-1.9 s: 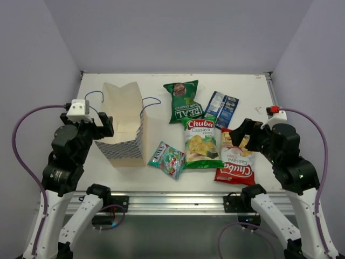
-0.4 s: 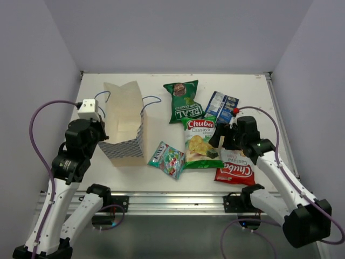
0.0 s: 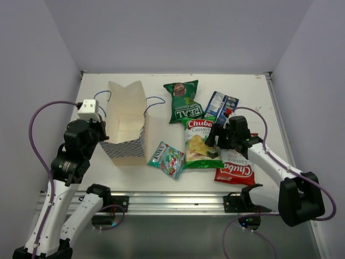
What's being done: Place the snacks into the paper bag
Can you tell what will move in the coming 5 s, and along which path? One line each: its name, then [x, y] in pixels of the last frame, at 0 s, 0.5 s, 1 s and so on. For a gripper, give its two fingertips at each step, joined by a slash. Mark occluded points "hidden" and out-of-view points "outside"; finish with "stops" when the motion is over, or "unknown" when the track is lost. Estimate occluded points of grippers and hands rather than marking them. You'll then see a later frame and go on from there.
green Chuba cassava chips bag: [202, 143] [206, 140] [203, 58] [159, 78] [119, 100] [122, 105] [132, 126] stops
robot's right gripper: [206, 143]/[219, 144] [208, 136]/[208, 136] [207, 60]/[207, 60] [117, 80]/[117, 79] [124, 97]/[124, 97] [124, 106]/[126, 104] [118, 123]/[131, 107] [162, 106]/[184, 94] [205, 149]/[225, 147] [216, 159]/[234, 162] [230, 162]/[231, 162]

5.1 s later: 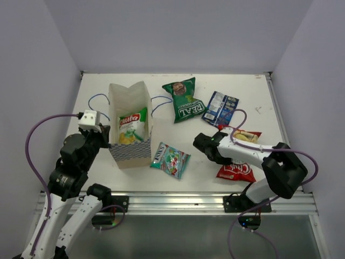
red Chuba cassava chips bag: [239, 156] [206, 113] [148, 71] [105, 82] [121, 113] [136, 112] stops
dark green REAL crisps bag: [184, 100] [184, 100] [184, 100] [184, 100] [184, 100] [184, 100] [184, 100] [184, 100] [184, 101] [177, 74] [145, 55]
robot's right gripper: [229, 160]/[230, 161] [204, 121]/[206, 121] [160, 86]/[162, 85] [117, 90]/[118, 89] [122, 122]/[132, 116] [124, 110]/[142, 94] [173, 92]/[193, 88] [179, 88]/[196, 87] [185, 96]/[188, 95] [183, 75]/[184, 75] [157, 34]/[157, 34]

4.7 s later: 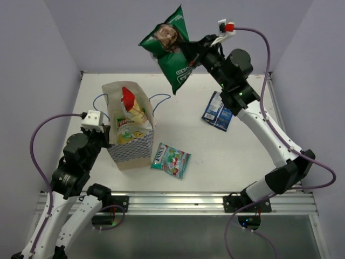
dark green REAL crisps bag: [170, 50] [123, 61] [106, 74] [110, 101] [115, 109] [120, 114] stops
teal Fox's candy bag: [171, 160] [171, 160] [171, 160] [171, 160] [171, 160] [171, 160] [171, 161] [170, 160] [179, 133] [164, 108] [135, 106]
robot's right gripper: [179, 43]/[179, 43] [130, 46]/[130, 46] [113, 65]/[112, 65] [114, 97]/[113, 98] [113, 85]/[119, 79] [165, 94]/[181, 87] [174, 171]/[188, 162] [166, 160]/[176, 154] [181, 148]/[181, 148] [179, 88]/[179, 88] [139, 103]/[139, 102]

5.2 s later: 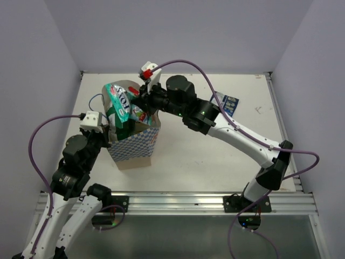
teal Fox's candy bag: [127, 105] [121, 128] [118, 124] [117, 123] [128, 135] [132, 136] stops
blue snack packet: [220, 111] [220, 111] [220, 111] [220, 111] [220, 111] [220, 111] [220, 111] [220, 110] [219, 108] [213, 96] [149, 53]
robot's right gripper: [132, 101]/[133, 100] [124, 122]/[124, 122] [118, 119]/[119, 119] [120, 121]/[120, 121] [129, 131]/[140, 113] [187, 70]/[210, 64] [195, 93]/[213, 92] [207, 109]/[223, 109] [214, 112]/[214, 112] [208, 92]/[209, 92] [146, 63]/[146, 63]

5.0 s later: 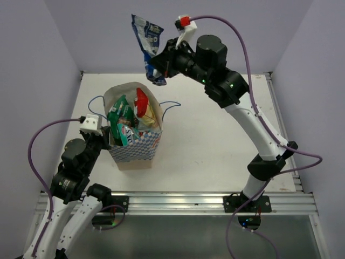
blue checkered paper bag: [133, 125] [134, 125] [134, 126] [134, 126] [134, 126] [134, 126] [135, 126] [139, 125] [153, 125] [164, 123] [173, 121]
red Chuba cassava chips bag: [145, 110] [147, 111] [147, 111] [147, 110] [147, 110] [147, 110] [149, 110] [153, 109] [168, 108] [179, 106] [188, 105]
dark green REAL crisps bag: [120, 118] [120, 120] [120, 122] [121, 123] [121, 123] [121, 123] [122, 122] [126, 120] [139, 117] [151, 115] [160, 114]
blue snack packet: [150, 50] [123, 100] [122, 113] [122, 116] [123, 114] [123, 114] [125, 113] [129, 112] [142, 109] [154, 107] [164, 105]
robot's left gripper: [109, 126]/[109, 126] [109, 126]/[109, 126] [110, 126]/[110, 126] [110, 126]/[110, 126] [110, 126]/[110, 126] [110, 126]/[110, 126] [111, 126]/[111, 126] [116, 123]/[116, 123] [126, 117]/[126, 117] [152, 118]/[152, 118] [152, 115]/[152, 115]
robot's right gripper: [150, 61]/[150, 60] [125, 106]/[126, 105] [131, 122]/[132, 122] [120, 125]/[132, 115] [160, 118]/[175, 110] [159, 122]/[172, 116] [166, 113]/[168, 113] [170, 114]/[171, 114] [186, 111]/[186, 111] [201, 109]/[202, 109] [202, 109]/[203, 109]

